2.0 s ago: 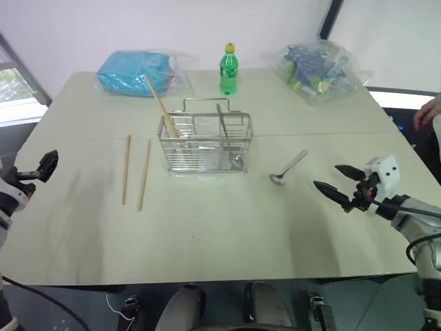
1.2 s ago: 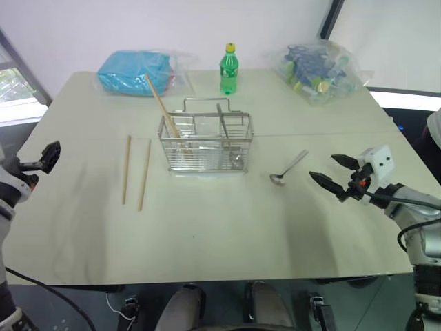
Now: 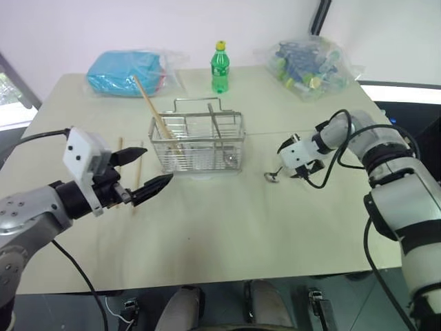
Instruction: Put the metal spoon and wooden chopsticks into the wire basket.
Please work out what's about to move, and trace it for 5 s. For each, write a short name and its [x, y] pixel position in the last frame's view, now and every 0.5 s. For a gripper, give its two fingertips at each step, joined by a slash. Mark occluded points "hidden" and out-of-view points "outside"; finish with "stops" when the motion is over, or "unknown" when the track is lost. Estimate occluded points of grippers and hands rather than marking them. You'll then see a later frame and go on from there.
metal spoon: [280, 166] [278, 166] [276, 163] [267, 133] [252, 61] [225, 101] [227, 130] stops
wooden chopstick: [119, 173] [116, 174] [112, 176] [113, 175] [116, 174] [115, 174] [115, 174] [116, 174] [118, 173] [118, 172] [102, 139]
left gripper: [174, 174]/[147, 150] [170, 165]/[142, 143] [166, 153]/[136, 131] [159, 142]/[128, 122] [156, 129]/[125, 108] [156, 127]/[125, 107] [118, 122]/[95, 112] [89, 128]/[79, 130] [122, 148]/[109, 150] [127, 155]/[114, 155] [99, 113]/[93, 113]
right gripper: [290, 177]/[278, 152] [287, 174]/[273, 153] [275, 170]/[272, 166] [261, 139]/[260, 136] [246, 69]/[249, 65] [218, 99]/[223, 90] [228, 111]/[237, 86] [247, 141]/[250, 110] [245, 173]/[250, 145] [247, 173]/[255, 146] [252, 175]/[259, 147]

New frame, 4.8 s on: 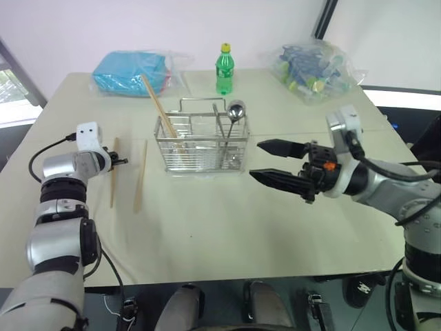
wooden chopstick: [114, 172] [86, 88] [110, 58] [160, 80] [163, 114] stops
wooden chopstick: [141, 176] [141, 176] [141, 176] [141, 176] [140, 176] [140, 176] [140, 176] [138, 174] [85, 81] [127, 63] [183, 81]
left gripper: [118, 157]/[113, 156] [70, 47]/[63, 48] [96, 18]/[89, 20] [165, 38]/[150, 43] [145, 49]/[110, 55] [140, 113]/[112, 112] [155, 153]/[134, 149] [142, 154]/[135, 152] [64, 41]/[58, 43] [114, 26]/[109, 28] [184, 45]/[170, 46]
right gripper: [249, 172]/[257, 144] [256, 178]/[262, 151] [259, 179]/[265, 152] [260, 175]/[268, 150] [259, 173]/[268, 149] [255, 174]/[263, 149] [254, 183]/[262, 157] [255, 188]/[261, 162] [257, 185]/[263, 158] [257, 181]/[265, 155] [260, 177]/[269, 152]

